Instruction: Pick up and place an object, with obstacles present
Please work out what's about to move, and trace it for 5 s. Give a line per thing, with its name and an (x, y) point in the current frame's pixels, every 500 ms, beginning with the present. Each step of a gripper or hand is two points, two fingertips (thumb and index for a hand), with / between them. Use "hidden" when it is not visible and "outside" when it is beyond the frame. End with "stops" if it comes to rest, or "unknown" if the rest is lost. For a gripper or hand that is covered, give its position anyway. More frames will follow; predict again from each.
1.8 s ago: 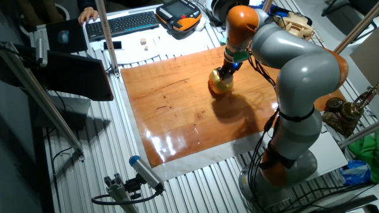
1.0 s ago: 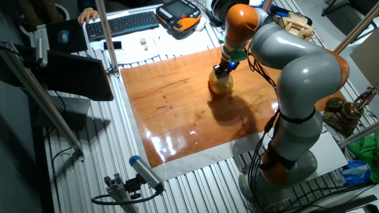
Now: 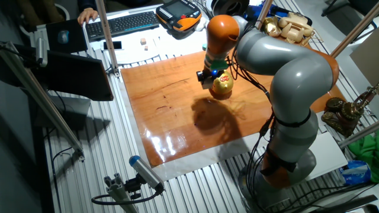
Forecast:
small wooden cube: (207, 83) (205, 84) (205, 85) (205, 85) (203, 87) (202, 88) (201, 89) (200, 90) (199, 91) stops
gripper: (202, 83)/(211, 81) (200, 84)/(209, 83) (200, 85)/(208, 83) (200, 85)/(208, 82) (199, 85)/(207, 83) (197, 87)/(205, 86) (195, 89)/(204, 87) (195, 90)/(203, 88) (194, 92)/(202, 90) stops

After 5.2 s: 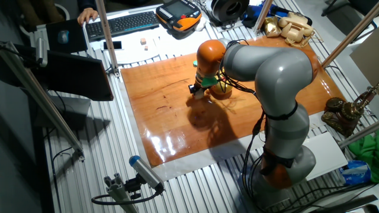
human hand: (98, 15)/(94, 20) (98, 15)/(94, 20) (98, 15)/(94, 20) (98, 15)/(94, 20) (98, 15)/(94, 20) (98, 15)/(94, 20) (98, 15)/(94, 20) (98, 15)/(94, 20) (98, 15)/(94, 20) (98, 14)/(94, 19) (116, 13)/(112, 18)
gripper: (194, 94)/(202, 92) (194, 94)/(202, 92) (194, 94)/(202, 92) (192, 94)/(203, 92) (193, 92)/(204, 89) (198, 87)/(206, 85) (206, 82)/(208, 81) (212, 79)/(212, 79) (215, 79)/(215, 79) (217, 78)/(217, 78) (218, 77)/(218, 77)

